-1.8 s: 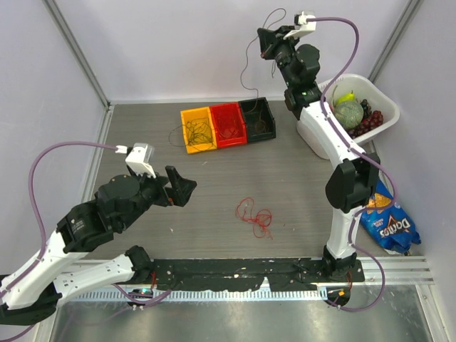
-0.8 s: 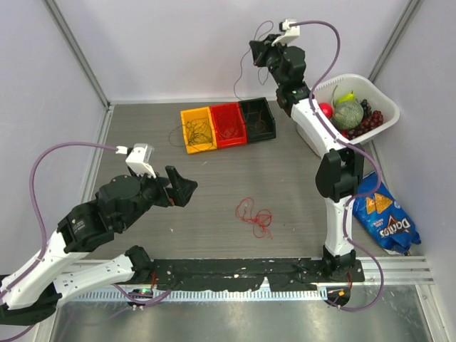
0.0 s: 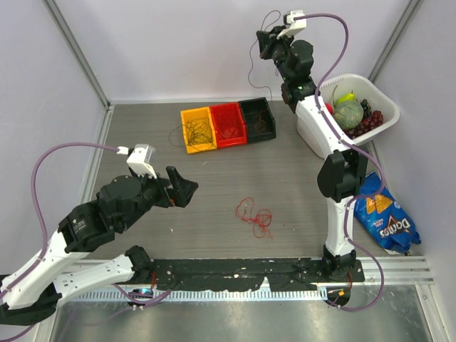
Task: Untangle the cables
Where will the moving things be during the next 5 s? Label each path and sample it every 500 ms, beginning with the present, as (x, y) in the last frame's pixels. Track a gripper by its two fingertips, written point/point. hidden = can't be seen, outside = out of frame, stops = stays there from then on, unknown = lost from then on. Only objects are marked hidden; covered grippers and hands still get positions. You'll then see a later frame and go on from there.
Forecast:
brown cable: (259, 58) (250, 87) (256, 109) (259, 108) (259, 111) (258, 117) stops
robot's left gripper: (172, 181)/(197, 183) (173, 182)/(199, 184) (173, 184)/(198, 186) (172, 184)/(197, 186) (172, 184)/(197, 186) (171, 185)/(196, 188) (170, 186)/(194, 188) (176, 189)/(199, 192) (222, 209)/(241, 212) (239, 215)/(246, 215) (241, 205)/(241, 205)
robot's right gripper: (258, 33)/(258, 33) (248, 72)/(249, 72) (251, 101)/(251, 101) (259, 81)/(259, 81) (249, 105)/(249, 105) (252, 114)/(252, 114) (249, 111)/(255, 112) (256, 112)/(269, 113) (262, 190)/(274, 190) (264, 214)/(272, 215) (256, 218)/(266, 217)

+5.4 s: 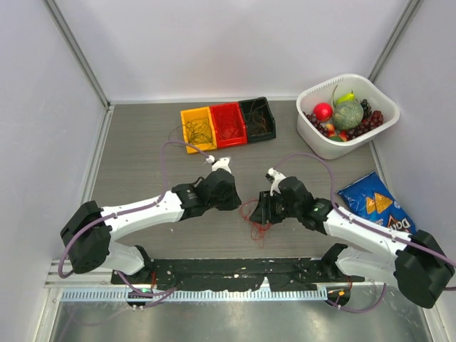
long red cable: (256, 218) (255, 218) (249, 209) (236, 189) (241, 163) (253, 137) (251, 124) (285, 131) (297, 151) (282, 174) (274, 207)
thin red cable: (258, 227) (256, 228) (248, 223) (237, 217) (224, 208) (210, 197) (191, 185) (170, 184) (177, 194) (194, 210) (220, 218)
robot's left gripper: (239, 202)/(240, 202) (232, 209)/(245, 208) (223, 191)/(237, 194) (219, 186)/(233, 196) (236, 170)/(248, 175) (210, 196)/(220, 197) (197, 202)/(197, 202) (176, 198)/(177, 197) (174, 209)/(192, 201) (171, 210)/(195, 204) (188, 212)/(213, 214)
robot's right gripper: (250, 219)/(258, 218) (254, 221)/(254, 221) (243, 182)/(243, 182) (232, 141)/(232, 141) (225, 103)/(225, 103) (306, 32)/(306, 32) (313, 13)/(313, 13) (423, 35)/(423, 35) (366, 79)/(366, 79) (336, 97)/(337, 97) (273, 148)/(274, 148)

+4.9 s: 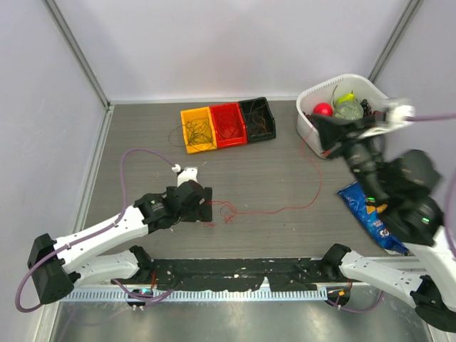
long red cable: (285, 199) (246, 225) (246, 226) (246, 218) (246, 194) (255, 166) (256, 140) (290, 81) (248, 74) (228, 74) (232, 94)
thin red cable: (219, 215) (222, 225) (223, 227) (223, 223) (220, 208) (241, 213) (244, 218) (239, 221) (239, 230) stops
robot's left gripper: (185, 211)/(210, 212) (195, 220)/(218, 223) (199, 221)/(222, 224) (201, 223)/(224, 226) (193, 217)/(212, 220) (199, 199)/(221, 202) (232, 212)/(248, 213) (229, 222)/(231, 222) (206, 206)/(207, 206) (183, 204)/(201, 202) (178, 205)/(198, 203)
robot's right gripper: (308, 115)/(309, 115) (248, 213)/(260, 205) (232, 220)/(239, 210) (229, 210)/(230, 210) (264, 159)/(264, 159) (264, 131)/(264, 131) (264, 103)/(265, 102) (339, 24)/(339, 24) (241, 58)/(241, 58) (252, 32)/(253, 32) (235, 64)/(235, 64)

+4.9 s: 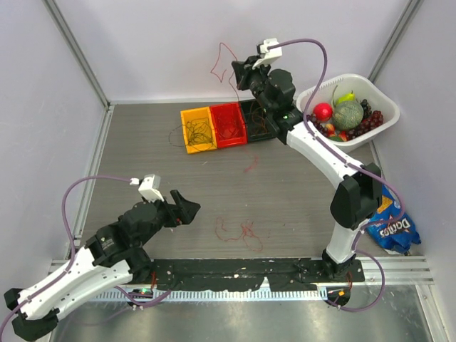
long red cable: (234, 96) (228, 84) (222, 73) (222, 84) (226, 103) (229, 121) stops
thin red cable: (239, 233) (239, 233) (239, 233) (239, 233) (239, 233) (239, 233) (239, 233) (239, 233) (239, 233) (239, 239) (237, 208)
robot's left gripper: (179, 206)/(198, 204) (176, 204)/(197, 203) (174, 203)/(195, 202) (174, 203)/(195, 203) (175, 204)/(196, 203) (178, 205)/(200, 205) (179, 207)/(200, 205) (188, 214)/(210, 211) (188, 215)/(207, 210) stops
robot's right gripper: (235, 62)/(235, 62) (240, 28)/(240, 28) (227, 33)/(227, 33) (226, 68)/(226, 68) (231, 107)/(231, 107) (231, 122)/(231, 122) (229, 119)/(233, 120) (241, 138)/(256, 138) (243, 220)/(258, 215) (242, 235)/(253, 231) (234, 199)/(234, 198)

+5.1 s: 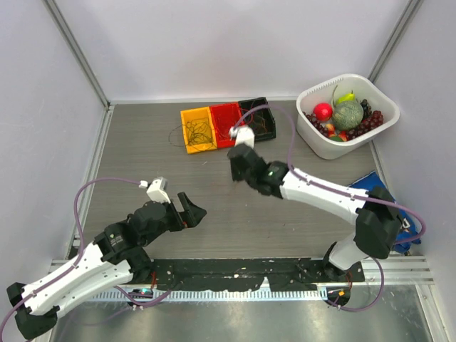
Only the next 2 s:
thin red cable: (237, 190) (229, 135) hidden hidden (229, 131)
robot's right gripper: (236, 167)/(236, 167) (238, 109)/(239, 109) (227, 116)/(227, 116) (221, 114)/(234, 112) (226, 116)/(243, 113)

